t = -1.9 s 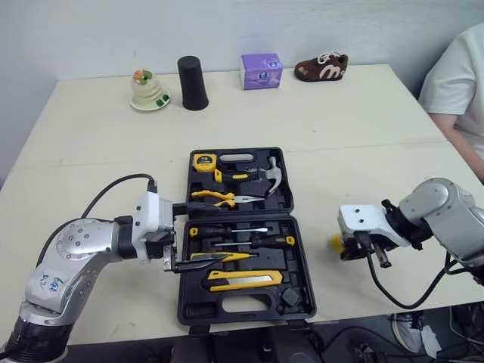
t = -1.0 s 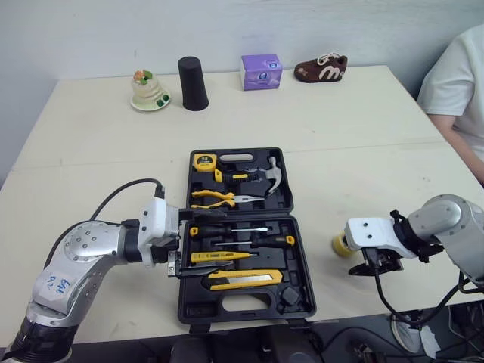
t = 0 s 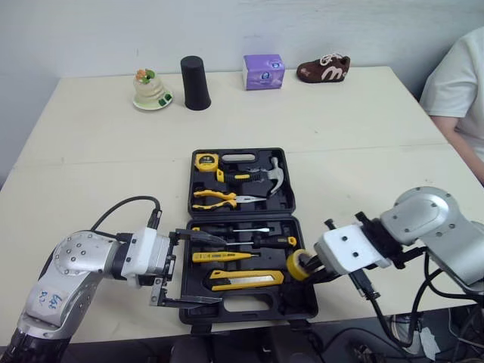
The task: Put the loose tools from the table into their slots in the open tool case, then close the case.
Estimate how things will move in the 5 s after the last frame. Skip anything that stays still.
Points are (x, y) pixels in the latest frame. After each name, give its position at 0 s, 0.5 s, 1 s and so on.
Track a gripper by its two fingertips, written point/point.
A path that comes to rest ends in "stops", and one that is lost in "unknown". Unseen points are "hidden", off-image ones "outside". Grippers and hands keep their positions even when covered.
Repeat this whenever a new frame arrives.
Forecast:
yellow tape roll: (300, 265) (286, 290) (292, 295) (293, 296) (293, 297) (293, 298) (292, 299) (290, 300) (291, 301) (291, 301) (297, 298)
left gripper: (228, 243)/(222, 299) (222, 248)/(220, 305) (223, 248)/(222, 304) (223, 249)/(224, 305) (222, 248)/(224, 304) (220, 247)/(223, 301) (214, 242)/(219, 294) (202, 230)/(208, 279) (182, 212)/(191, 247) (169, 208)/(177, 221) (186, 222)/(187, 227)
right gripper: (302, 266)/(306, 280) (288, 290)/(293, 302) (294, 295)/(299, 308) (296, 296)/(300, 309) (294, 298)/(298, 310) (292, 301)/(296, 311) (286, 303)/(289, 311) (275, 299)/(277, 305) (297, 257)/(298, 264) (323, 219)/(322, 224) (305, 217)/(305, 221)

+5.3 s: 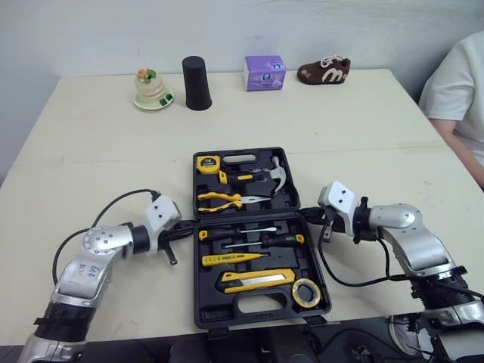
yellow tape roll: (306, 293) (305, 289) (305, 284) (304, 282) (302, 281) (299, 250) (293, 235) hidden hidden hidden hidden
black plastic tool case: (256, 240) (255, 236) (254, 232) (254, 230) (253, 229) (253, 188) (256, 187) (253, 213) (253, 218) (255, 217) (259, 221)
left gripper: (197, 222)/(197, 228) (201, 208)/(201, 215) (206, 195)/(205, 201) (207, 190)/(207, 196) (206, 191)/(206, 197) (209, 160)/(207, 166) (195, 157)/(199, 165) (142, 197)/(154, 208) (156, 196)/(165, 205) (185, 186)/(191, 191) (199, 191)/(200, 197)
right gripper: (298, 210)/(299, 216) (297, 197)/(298, 202) (296, 184)/(297, 189) (292, 179)/(293, 184) (287, 180)/(287, 185) (293, 154)/(293, 160) (309, 157)/(302, 164) (355, 190)/(342, 203) (350, 205)/(340, 217) (331, 216)/(327, 225) (321, 212)/(321, 218)

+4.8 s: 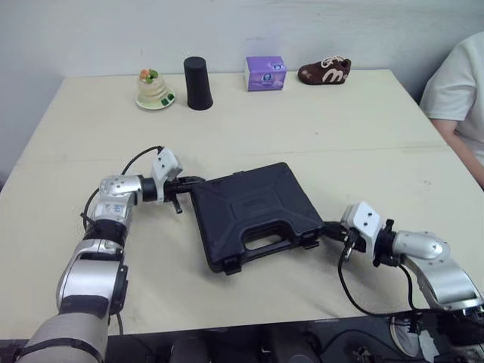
black plastic tool case: (256, 217) (260, 222) (255, 222) (251, 221) (252, 222) (252, 222) (249, 223) (245, 225) stops
left gripper: (203, 179)/(206, 182) (198, 194)/(199, 199) (195, 200)/(195, 205) (228, 192)/(228, 198) (286, 174)/(289, 179) (309, 194)/(310, 199) (301, 196)/(302, 201) (293, 197)/(293, 202) (267, 205)/(267, 213) (253, 252)/(253, 259) (253, 257)/(254, 263)
right gripper: (320, 223)/(319, 229) (333, 225)/(332, 230) (323, 223)/(322, 228) (316, 218)/(315, 222) (324, 222)/(323, 226) (318, 219)/(317, 223) (309, 215)/(308, 219) (302, 213)/(300, 217) (312, 240)/(311, 245) (287, 273)/(287, 278) (267, 277)/(266, 282)

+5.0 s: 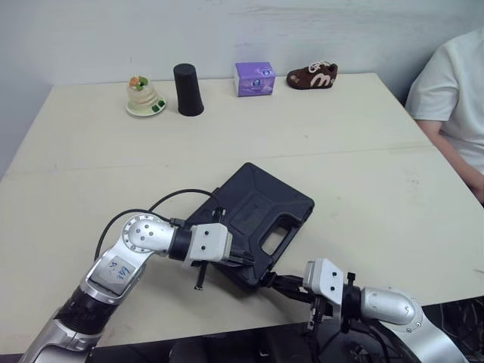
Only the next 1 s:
left gripper: (253, 257)/(254, 263) (254, 257)/(255, 262) (201, 191)/(204, 196)
right gripper: (267, 277)/(266, 282) (263, 274)/(262, 280) (334, 254)/(332, 260)

